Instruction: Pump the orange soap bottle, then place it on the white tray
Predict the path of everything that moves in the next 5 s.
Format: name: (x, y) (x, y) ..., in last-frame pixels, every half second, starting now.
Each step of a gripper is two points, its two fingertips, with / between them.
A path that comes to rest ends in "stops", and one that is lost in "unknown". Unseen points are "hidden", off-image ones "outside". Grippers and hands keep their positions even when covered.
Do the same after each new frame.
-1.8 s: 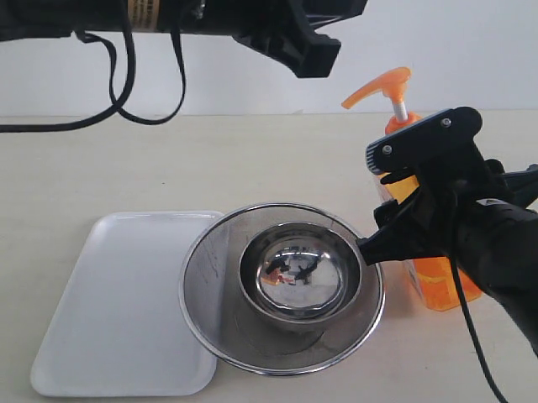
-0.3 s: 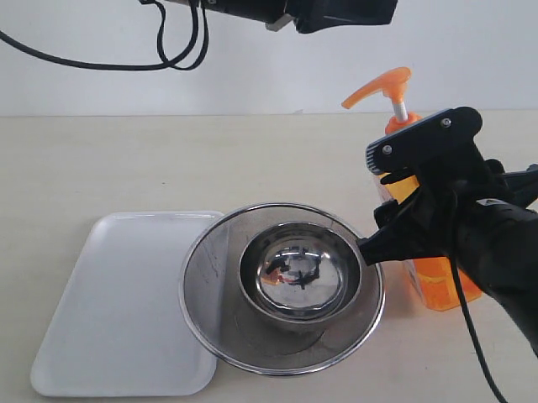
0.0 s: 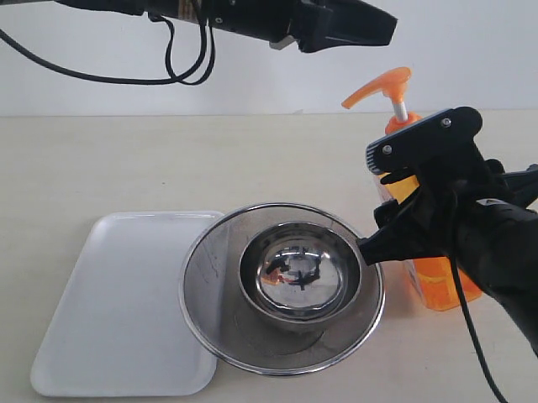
orange soap pump bottle: (426, 210) (426, 210) (426, 210) (430, 210) (431, 210) (431, 210) (431, 210) (432, 210) (435, 210) stops
robot's left gripper: (389, 26)/(391, 27) (392, 31)/(394, 32) (390, 60)/(392, 61) (416, 63)/(418, 64) (412, 59)/(414, 60) (410, 57)/(412, 58) (410, 57)/(412, 58) (412, 59)/(415, 60) (416, 62)/(418, 63) (416, 64)/(418, 65) (414, 73)/(416, 74)

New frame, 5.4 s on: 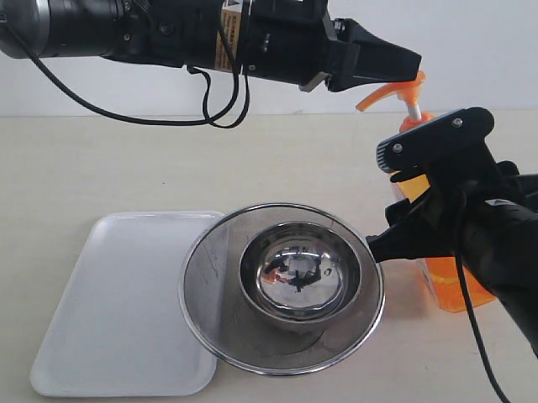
robot's left gripper: (414, 77)/(416, 77) (414, 81)/(416, 82) (414, 81)/(416, 81) (414, 81)/(416, 81) (414, 81)/(416, 82) (414, 81)/(416, 82) (409, 62)/(411, 63) (412, 28)/(415, 29) (406, 61)/(408, 62) (398, 69)/(401, 70) (396, 74)/(398, 75)

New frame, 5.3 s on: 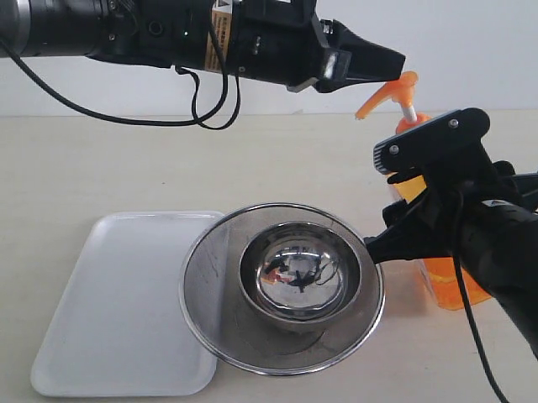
robot's left gripper: (398, 77)/(400, 78) (398, 83)/(401, 84) (396, 88)/(399, 88) (396, 88)/(399, 88) (396, 88)/(399, 88) (396, 88)/(399, 88) (395, 93)/(397, 93) (394, 88)/(396, 89) (376, 36)/(379, 38) outside outside

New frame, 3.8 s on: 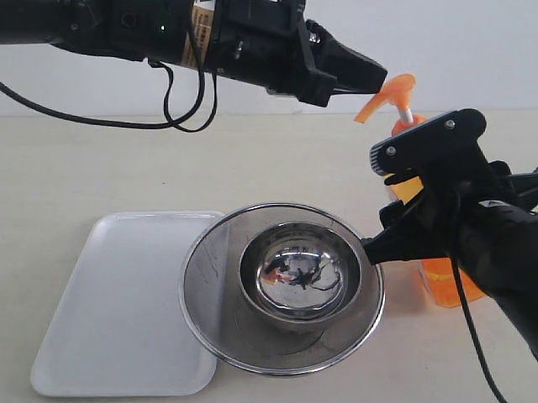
robot's left gripper: (379, 74)/(381, 76) outside outside outside outside outside stops

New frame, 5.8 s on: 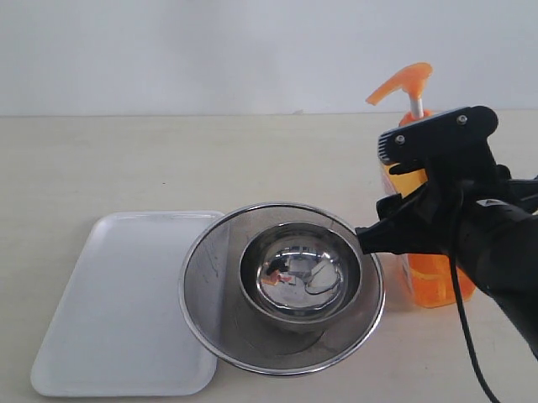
orange soap pump bottle: (428, 206) (435, 205) (441, 206) (442, 206) (434, 206) (423, 206) (433, 202) (453, 192) (463, 132) (457, 110) (440, 96)
robot's right gripper: (390, 201)/(452, 181) (398, 197)/(463, 186) (404, 194)/(471, 191) (403, 194)/(470, 191) (405, 196)/(471, 195) (382, 197)/(446, 189) (391, 191)/(455, 187) (407, 185)/(473, 184) (434, 120)/(508, 121) (423, 93)/(500, 90) (410, 79)/(488, 73)

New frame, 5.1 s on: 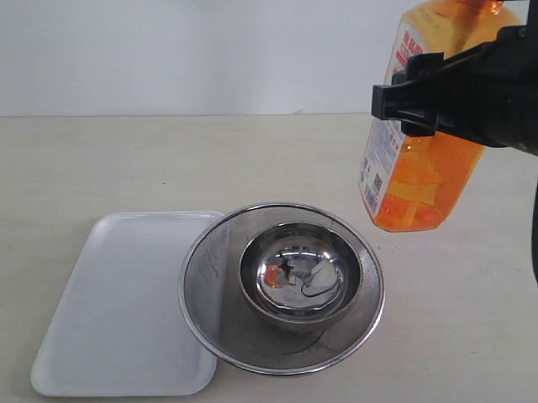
orange soap pump bottle: (436, 94) (416, 67) (366, 57) (354, 52) (437, 71) (462, 131) (471, 161) (463, 173) (452, 183) (445, 188) (440, 188)
robot's right gripper: (401, 76)/(478, 71) (383, 45)/(460, 41) (322, 36)/(396, 27) (314, 30)/(388, 20) (399, 54)/(478, 41) (432, 108)/(511, 99) (432, 142)/(507, 137) (449, 135)/(521, 134) (408, 173)/(470, 169) (400, 173)/(461, 168) (398, 178)/(458, 172)

